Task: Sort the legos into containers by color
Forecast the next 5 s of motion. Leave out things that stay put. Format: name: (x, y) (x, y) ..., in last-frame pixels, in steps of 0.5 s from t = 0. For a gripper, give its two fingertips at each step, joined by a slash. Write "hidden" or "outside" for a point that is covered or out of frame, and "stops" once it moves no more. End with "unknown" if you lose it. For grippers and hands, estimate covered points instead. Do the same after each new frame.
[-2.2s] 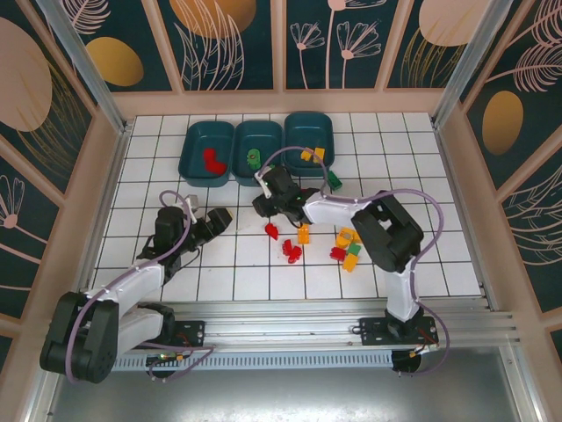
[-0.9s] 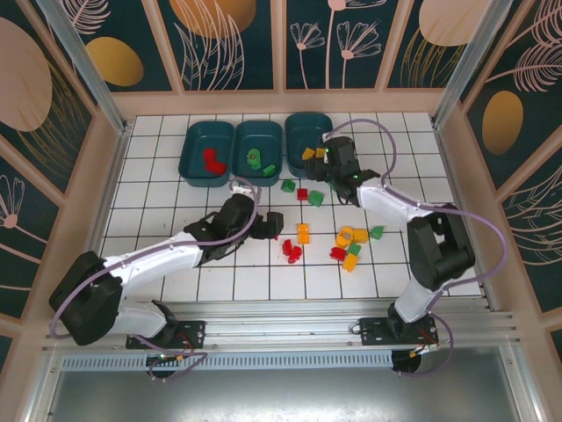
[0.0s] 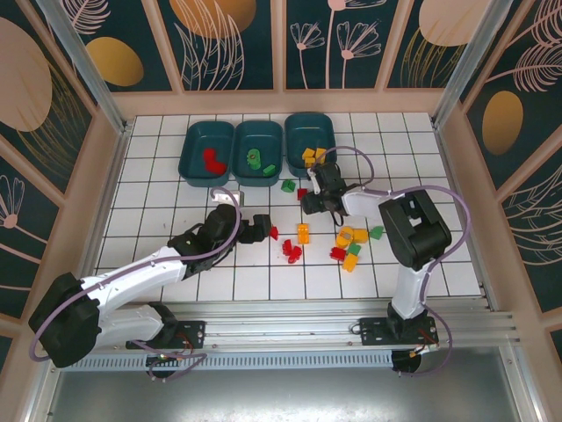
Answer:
small red square brick: (302, 194) (302, 195) (302, 201) (302, 201) hidden hidden hidden hidden hidden (200, 175) (200, 175)
robot's left gripper: (237, 218)/(265, 218) (237, 218)/(265, 218) (209, 205)/(238, 198) (199, 213)/(224, 201) (215, 208)/(234, 200) (246, 214)/(264, 210) (245, 212)/(264, 208) (223, 203)/(242, 195) (184, 220)/(201, 201) (188, 220)/(205, 203) (223, 213)/(239, 204)
robot's right gripper: (308, 203)/(324, 197) (311, 198)/(319, 195) (298, 182)/(306, 179) (249, 160)/(262, 155) (272, 167)/(290, 161) (298, 202)/(318, 197) (298, 199)/(315, 194) (295, 193)/(303, 191) (222, 159)/(229, 156) (209, 160)/(224, 153) (271, 162)/(288, 157)

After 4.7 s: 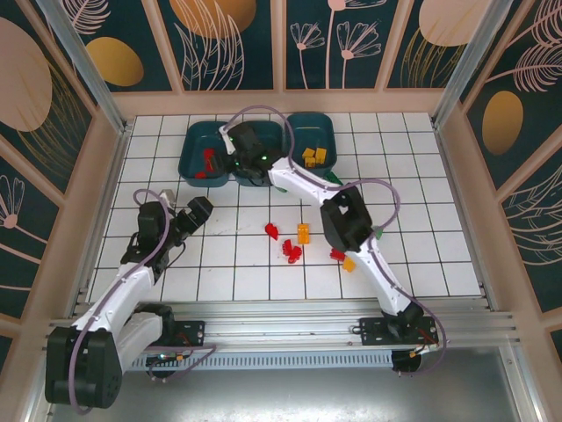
long green brick: (333, 180) hidden hidden hidden (282, 158) (257, 168) (250, 172) stops
robot's left gripper: (193, 218)/(209, 202) (245, 204)/(263, 199) (257, 202)/(275, 198) (256, 202)/(274, 199) (204, 208)/(225, 194) (202, 214)/(223, 199) (206, 215)/(226, 201) (209, 217)/(229, 203) (209, 217)/(229, 203) (208, 214)/(229, 200) (199, 210)/(221, 196)
robot's right gripper: (215, 160)/(230, 154) (321, 167)/(342, 165) (327, 187)/(346, 183) (340, 186)/(345, 185) (290, 165)/(296, 164) (256, 153)/(270, 150) (274, 183)/(291, 177) (276, 194)/(292, 186) (277, 189)/(292, 181) (281, 192)/(287, 188) (262, 163)/(268, 159)

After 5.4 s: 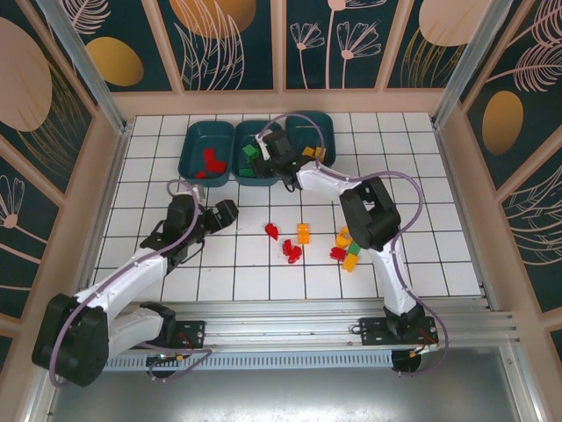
red sloped brick: (271, 230) (271, 230) hidden hidden hidden hidden hidden hidden hidden (195, 164) (195, 164)
robot's left gripper: (214, 216)/(234, 206) (252, 235)/(269, 226) (262, 243)/(277, 232) (270, 235)/(281, 227) (274, 227)/(280, 224) (268, 218)/(272, 216) (210, 171)/(214, 167) (196, 165)/(207, 155) (191, 163)/(208, 148) (200, 206)/(216, 193) (202, 208)/(218, 195)
robot's right gripper: (257, 164)/(271, 157) (302, 179)/(319, 176) (337, 200)/(351, 201) (337, 205)/(351, 206) (334, 206)/(348, 206) (331, 205)/(345, 205) (318, 208)/(331, 207) (312, 206)/(328, 205) (296, 213)/(315, 212) (298, 225)/(309, 225) (302, 219)/(310, 219)

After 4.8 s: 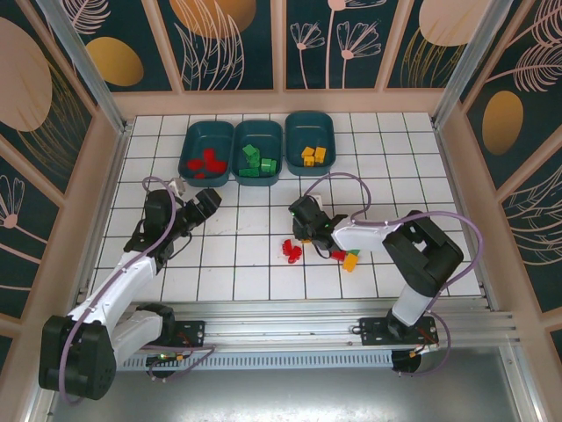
long orange brick: (305, 233) hidden hidden (310, 146) stops
narrow red brick: (287, 247) (287, 247) (287, 247) hidden hidden hidden hidden hidden hidden (208, 172) hidden
robot's left gripper: (202, 208)/(218, 195) (212, 210)/(227, 199) (261, 230)/(280, 227) (278, 240)/(297, 243) (282, 241)/(297, 244) (282, 240)/(291, 241) (280, 241)/(285, 242) (255, 202)/(260, 201) (202, 156)/(206, 154) (193, 152)/(211, 143) (202, 204)/(221, 193)
robot's right gripper: (300, 224)/(309, 224) (310, 192)/(318, 192) (315, 141)/(322, 142) (314, 144)/(330, 144) (324, 181)/(340, 182) (327, 186)/(343, 187) (328, 187)/(343, 187) (327, 186)/(342, 187) (316, 193)/(331, 193) (304, 207)/(324, 207) (293, 240)/(314, 243)

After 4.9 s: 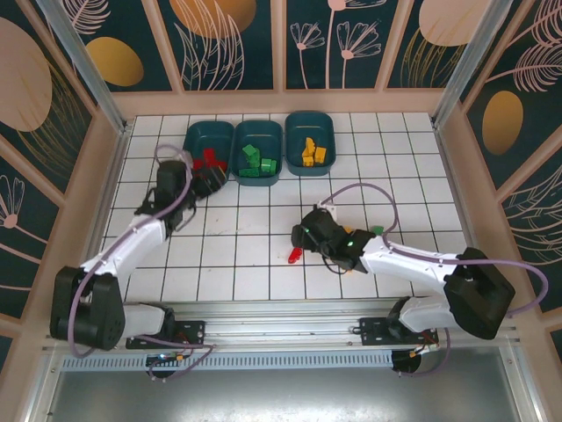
narrow red brick: (295, 255) hidden hidden hidden hidden hidden (203, 172) stops
robot's left gripper: (201, 182)/(218, 172) (196, 217)/(218, 203) (178, 217)/(199, 199) (171, 229)/(189, 208) (176, 230)/(194, 211) (180, 220)/(197, 201) (211, 217)/(227, 206) (226, 231)/(242, 221) (225, 235)/(242, 223) (228, 224)/(245, 212) (228, 218)/(245, 206)
robot's right gripper: (299, 232)/(319, 234) (290, 253)/(304, 254) (266, 223)/(272, 222) (222, 165)/(227, 163) (215, 157)/(222, 155) (223, 168)/(238, 162) (318, 188)/(338, 191) (338, 231)/(355, 238) (336, 232)/(351, 239) (333, 229)/(350, 235) (328, 205)/(337, 207)

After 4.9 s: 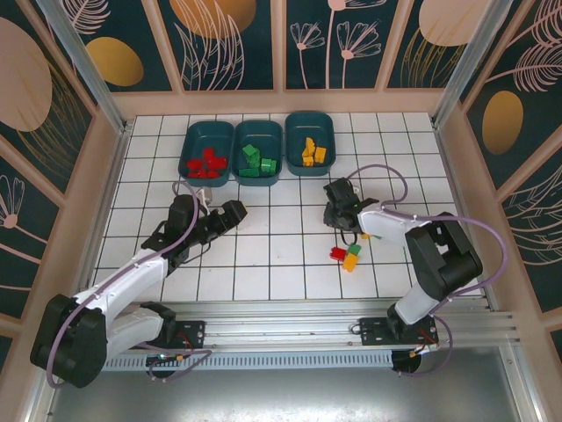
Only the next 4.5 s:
small green brick: (376, 232) (376, 232) (376, 232) (376, 232) (376, 232) hidden hidden hidden (266, 173) (266, 173)
robot's left gripper: (228, 221)/(245, 209) (232, 211)/(249, 198) (242, 195)/(259, 184) (276, 215)/(293, 211) (280, 223)/(298, 220) (278, 223)/(296, 220) (221, 201)/(242, 188) (199, 221)/(218, 203) (204, 223)/(222, 206) (246, 219)/(264, 210)
robot's right gripper: (332, 216)/(341, 218) (316, 145)/(324, 146) (315, 141)/(333, 143) (374, 208)/(391, 217) (374, 223)/(386, 232) (376, 222)/(381, 227) (362, 193)/(369, 197) (266, 160)/(273, 161) (252, 148)/(266, 148) (312, 181)/(328, 184)

